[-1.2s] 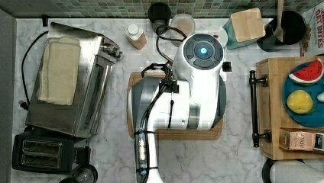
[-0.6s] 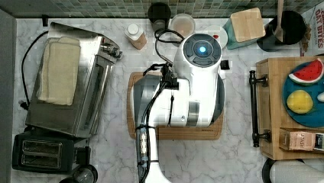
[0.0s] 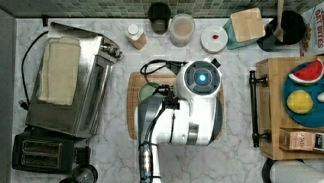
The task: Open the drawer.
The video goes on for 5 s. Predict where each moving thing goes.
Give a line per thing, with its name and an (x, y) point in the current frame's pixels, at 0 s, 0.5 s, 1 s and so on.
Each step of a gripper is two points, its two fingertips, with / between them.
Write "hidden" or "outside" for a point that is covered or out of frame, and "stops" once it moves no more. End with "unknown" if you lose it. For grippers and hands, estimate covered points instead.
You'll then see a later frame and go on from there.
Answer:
gripper: (196, 93)/(171, 91) (212, 103)/(188, 105) (240, 104)/(216, 104) (256, 107)/(233, 108) (263, 109)/(241, 111) (269, 107)/(247, 110) (267, 106)/(245, 106) (265, 102)/(243, 101) (261, 96)/(239, 96) (260, 98)/(238, 98) (254, 103)/(233, 103)

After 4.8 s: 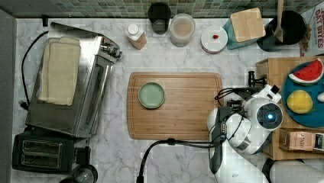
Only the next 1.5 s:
wooden drawer with black handle: (288, 108) (274, 108) (261, 109) (250, 109)
gripper: (257, 102)/(235, 102) (247, 105)/(226, 103) (230, 105)/(209, 101) (211, 106)/(191, 101)

